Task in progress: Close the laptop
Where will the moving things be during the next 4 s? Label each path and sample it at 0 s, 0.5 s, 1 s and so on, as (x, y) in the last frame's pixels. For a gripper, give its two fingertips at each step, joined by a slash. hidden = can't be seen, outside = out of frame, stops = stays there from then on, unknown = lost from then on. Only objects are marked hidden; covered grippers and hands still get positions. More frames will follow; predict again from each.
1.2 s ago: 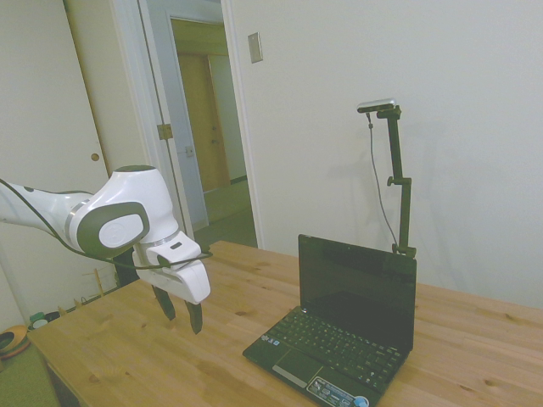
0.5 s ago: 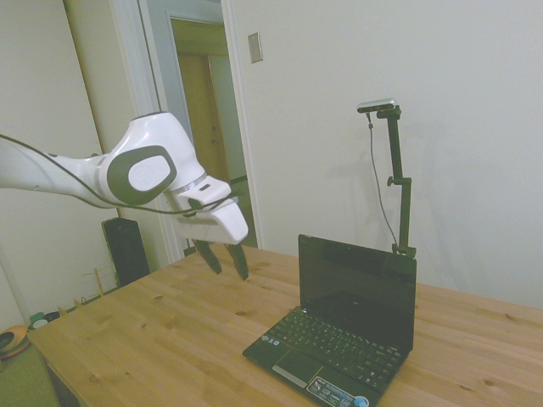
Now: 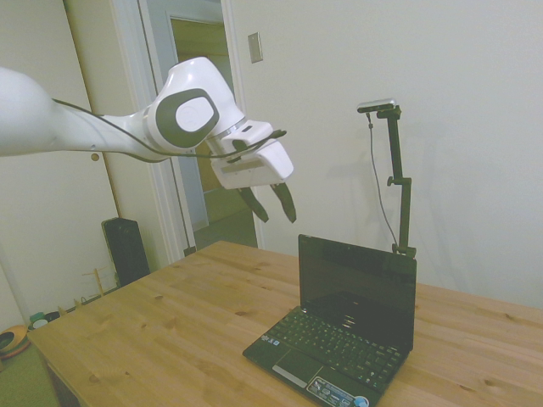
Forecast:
black laptop: (339, 324) (339, 324) (339, 324) (339, 324) (339, 325) (338, 326) (334, 330) (328, 344) (326, 356)
gripper: (293, 217)/(268, 217) (341, 207)/(314, 207) (378, 228)/(348, 223) (377, 234)/(351, 229) (367, 243)/(355, 240) (352, 252)/(351, 252) (325, 261)/(325, 261) (302, 291)/(302, 291) (283, 329)/(283, 329)

